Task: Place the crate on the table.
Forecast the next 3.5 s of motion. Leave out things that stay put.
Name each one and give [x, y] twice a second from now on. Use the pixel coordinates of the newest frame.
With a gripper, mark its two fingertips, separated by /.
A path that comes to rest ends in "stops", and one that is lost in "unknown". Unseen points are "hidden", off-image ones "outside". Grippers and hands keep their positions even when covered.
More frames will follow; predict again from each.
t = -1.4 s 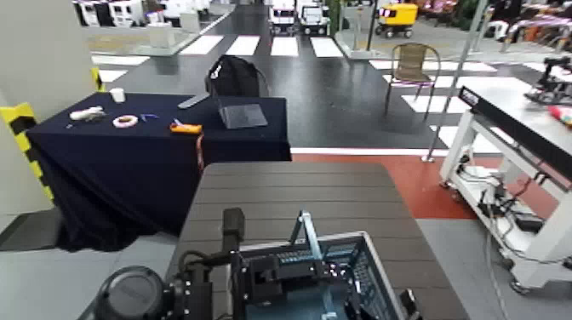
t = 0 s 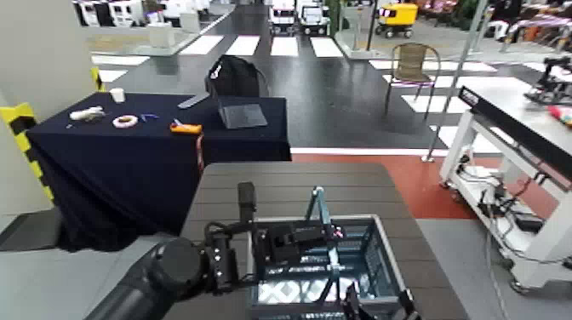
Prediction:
left gripper: [342, 230]/[341, 236] [341, 227]/[339, 233] [339, 225]/[338, 231] [337, 222]/[335, 230] [333, 219]/[330, 230] [327, 215]/[323, 228] [298, 207]/[295, 220] [258, 213]/[260, 226]

